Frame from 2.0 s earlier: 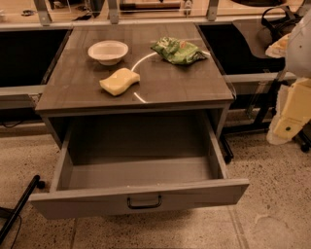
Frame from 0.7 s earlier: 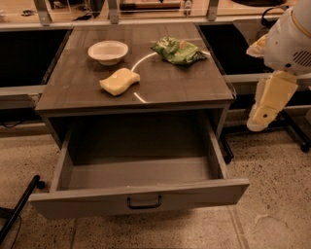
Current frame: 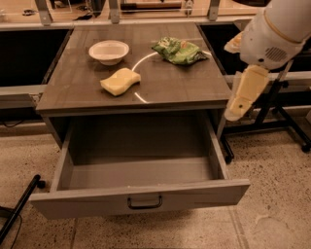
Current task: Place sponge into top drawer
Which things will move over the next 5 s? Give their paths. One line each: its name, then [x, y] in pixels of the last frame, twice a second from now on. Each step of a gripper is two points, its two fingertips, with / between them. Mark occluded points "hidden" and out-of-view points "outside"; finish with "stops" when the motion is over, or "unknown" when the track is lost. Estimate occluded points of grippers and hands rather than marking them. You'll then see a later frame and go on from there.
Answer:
robot gripper: [231, 117]/[227, 48] [200, 106]/[201, 47] [176, 100]/[183, 45] [165, 97]/[173, 44] [153, 93]/[163, 43] [143, 92]/[153, 45] [137, 93]/[147, 50] [130, 96]/[140, 55] [125, 97]/[134, 58] [120, 98]/[127, 62] [117, 98]/[124, 67]

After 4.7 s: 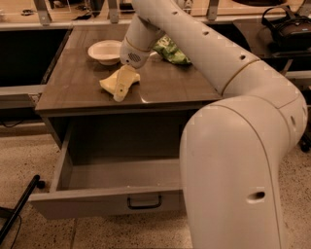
yellow sponge: [120, 81] [118, 82] [116, 82] [115, 83] [117, 86] [120, 94] [124, 112] [126, 129] [129, 142] [132, 144] [134, 147]
robot gripper: [118, 99]/[125, 63] [117, 97]/[123, 69] [116, 95]/[120, 74] [117, 95]/[119, 78] [119, 99]/[121, 81] [122, 107]/[124, 89] [125, 126]/[127, 107] [126, 144]/[128, 124] [127, 156]/[129, 137] [129, 158]/[131, 140] [130, 160]/[132, 143]

